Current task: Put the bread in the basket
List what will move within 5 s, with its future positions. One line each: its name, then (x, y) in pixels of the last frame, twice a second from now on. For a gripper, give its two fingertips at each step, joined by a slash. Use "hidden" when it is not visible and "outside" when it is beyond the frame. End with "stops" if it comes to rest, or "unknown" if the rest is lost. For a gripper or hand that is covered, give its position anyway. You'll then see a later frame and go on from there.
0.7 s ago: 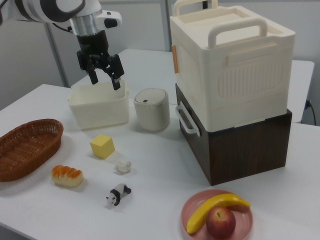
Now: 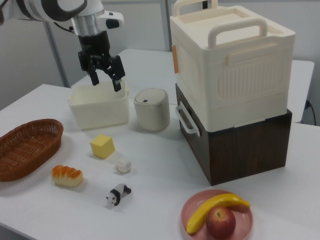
bread roll: (67, 176) (67, 176) (67, 176) (67, 176) (67, 176) (67, 176) (67, 176) (68, 176) (69, 175) (69, 174) (62, 154)
gripper: (117, 90)/(97, 85) (122, 93)/(102, 88) (117, 100)/(97, 95) (92, 113)/(66, 114) (84, 124)/(60, 132) (73, 131)/(53, 144) (74, 149)/(55, 163) (75, 158)/(56, 171) (70, 166)/(51, 179) (76, 172)/(65, 180) (74, 167)/(71, 169)

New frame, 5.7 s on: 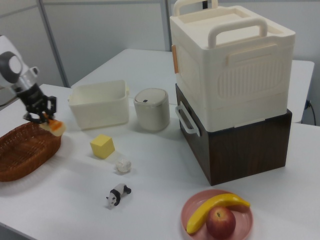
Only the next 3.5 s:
bread roll: (53, 126) (29, 132) (30, 139) (34, 147) stops
gripper: (53, 126)/(50, 128) (29, 132)/(26, 135) (33, 128)/(16, 142) (43, 120)/(24, 135) (87, 83)/(62, 94) (117, 88)/(94, 90) (115, 93)/(94, 88) (109, 92)/(89, 87)

